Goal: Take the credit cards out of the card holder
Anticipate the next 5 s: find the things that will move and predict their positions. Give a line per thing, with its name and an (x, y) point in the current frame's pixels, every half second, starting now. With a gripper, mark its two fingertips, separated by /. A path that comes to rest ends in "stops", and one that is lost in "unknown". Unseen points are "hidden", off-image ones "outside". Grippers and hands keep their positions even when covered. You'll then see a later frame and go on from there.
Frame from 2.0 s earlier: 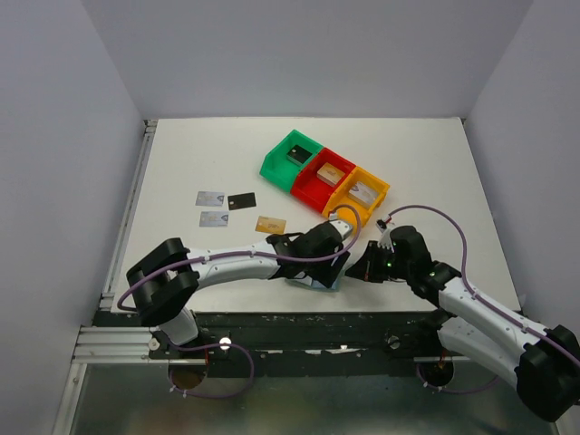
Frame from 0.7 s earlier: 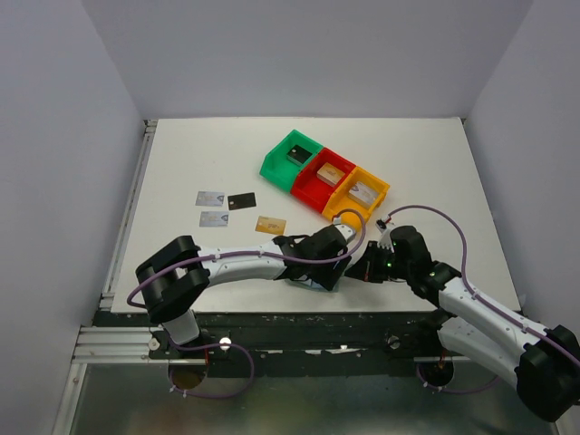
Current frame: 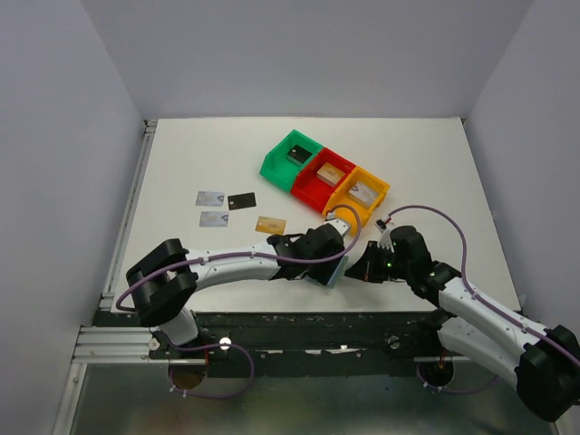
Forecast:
robot's left gripper: (313, 262)/(329, 273) (304, 255)/(320, 264) (291, 262)/(299, 265) (290, 259)/(297, 261) (300, 247)/(304, 248) (305, 254)/(305, 254) (301, 259)/(301, 259) (301, 264)/(301, 264) (301, 264)/(301, 264) (300, 265)/(300, 265) (296, 266)/(303, 267)
robot's right gripper: (347, 273)/(347, 273) (347, 273)/(347, 273) (349, 271)/(349, 271) (355, 261)/(364, 262) (345, 248)/(347, 248) (322, 258)/(325, 258) (320, 262)/(323, 263) (318, 264)/(322, 265) stops

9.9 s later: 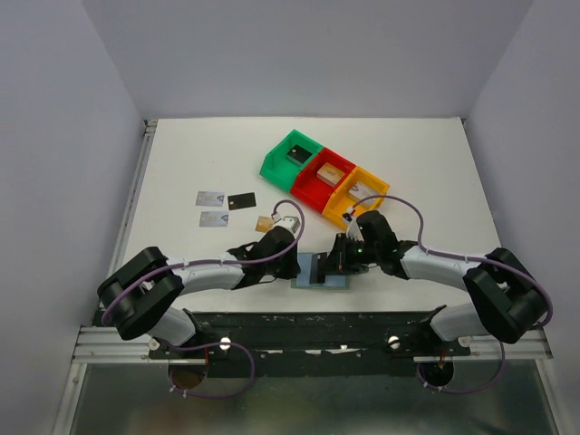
black credit card: (318, 268) (323, 268) (328, 259) (326, 252) (325, 279) (321, 286) (304, 273) (268, 236) (242, 221) (233, 218) (237, 216)
robot's left gripper: (300, 269)/(300, 269) (300, 269)/(300, 269) (296, 269)/(296, 269) (295, 240)/(309, 244) (291, 252)/(297, 271) (306, 270)/(307, 284) (310, 283)/(310, 283) (276, 238)/(276, 238) (233, 223)/(233, 223) (229, 213)/(229, 213) (231, 211)/(231, 211)
robot's right gripper: (319, 271)/(320, 271) (324, 272)/(324, 272) (330, 263)/(330, 263) (330, 256)/(330, 256) (330, 282)/(330, 282) (324, 291)/(324, 291) (321, 290)/(321, 290) (319, 266)/(332, 254) (328, 261)/(343, 253) stops

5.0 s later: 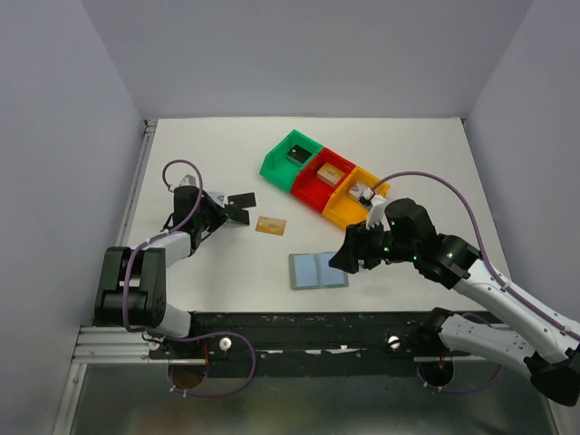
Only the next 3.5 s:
black credit card: (237, 216) (245, 217) (246, 217) stops
robot's left gripper: (231, 211)/(231, 211) (238, 212)/(238, 212) (240, 211)/(240, 210) (237, 218)/(241, 215) (235, 219)/(240, 215) (230, 216)/(237, 212) (227, 215)/(249, 205) (209, 233)/(233, 220)
robot's right gripper: (330, 262)/(345, 255) (331, 261)/(347, 253) (333, 262)/(348, 254) (333, 262)/(349, 254) (333, 262)/(349, 254) (333, 262)/(349, 255) (344, 260)/(363, 253) (372, 252)/(396, 250)

